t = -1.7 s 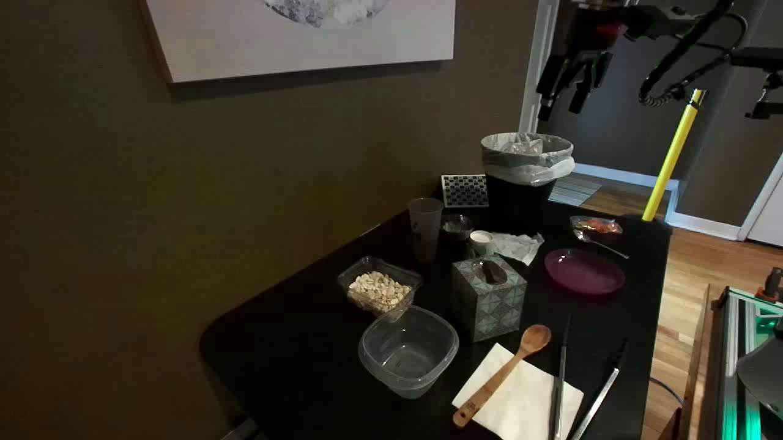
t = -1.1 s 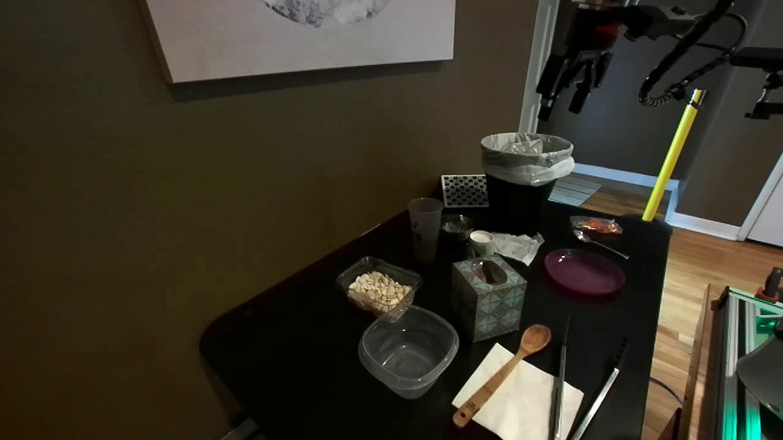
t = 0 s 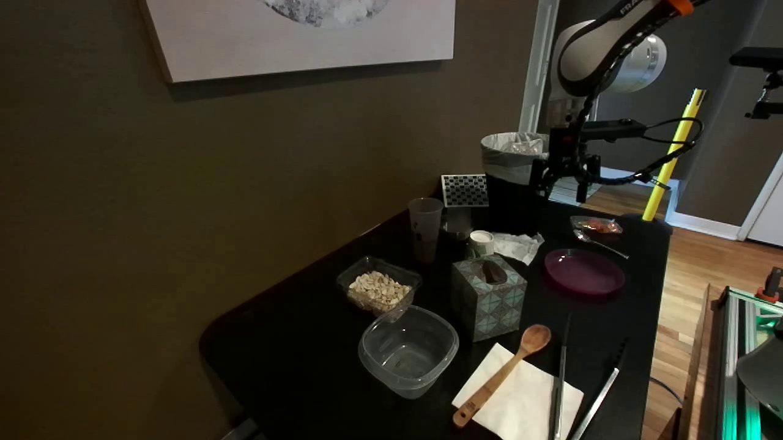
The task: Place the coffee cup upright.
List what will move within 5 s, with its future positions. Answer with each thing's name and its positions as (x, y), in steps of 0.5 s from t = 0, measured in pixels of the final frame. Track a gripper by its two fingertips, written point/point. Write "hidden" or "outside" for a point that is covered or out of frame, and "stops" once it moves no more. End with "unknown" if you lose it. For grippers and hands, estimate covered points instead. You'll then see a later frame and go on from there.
gripper: (579, 202)/(545, 207) (573, 212)/(538, 215) (552, 229)/(518, 229) (527, 222)/(494, 221) (515, 227)/(483, 225) (507, 232)/(475, 230) (499, 236)/(467, 236) (495, 238)/(465, 237) (489, 240)/(468, 239) (489, 238)/(468, 239) (495, 233)/(474, 235)

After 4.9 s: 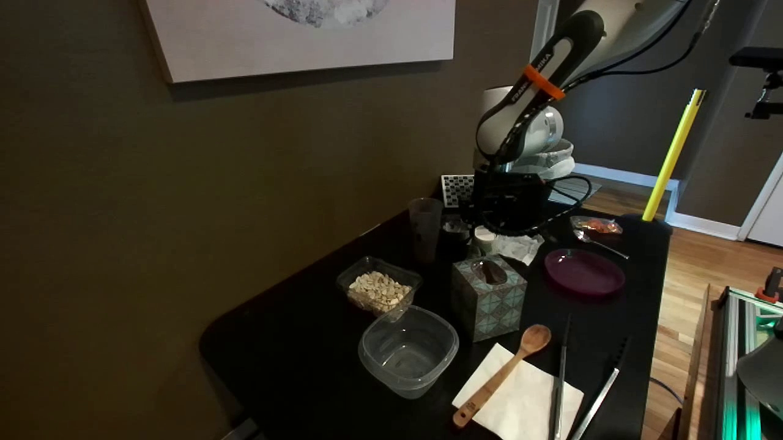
gripper: (494, 234)/(473, 236) (497, 231)/(476, 234) (493, 230)/(472, 232) (493, 233)/(468, 236) (499, 241)/(468, 246) (501, 240)/(470, 245) (509, 226)/(478, 228) (508, 234)/(476, 233) (503, 242)/(473, 240) (495, 247)/(483, 246) (490, 246)/(489, 246)

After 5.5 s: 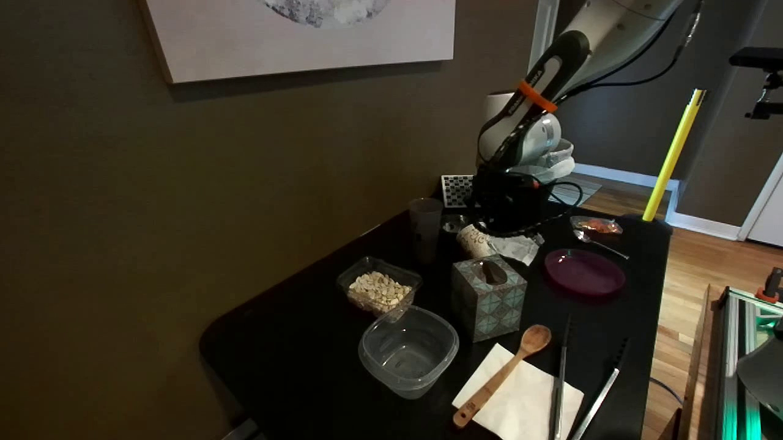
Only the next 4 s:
gripper: (485, 228)/(484, 228) (486, 217)/(485, 217) (488, 216)/(487, 216) (485, 222)/(484, 222) (482, 224)/(481, 224) (485, 224)/(477, 223) (492, 212)/(467, 208) (505, 214)/(475, 211) (527, 216)/(495, 214)

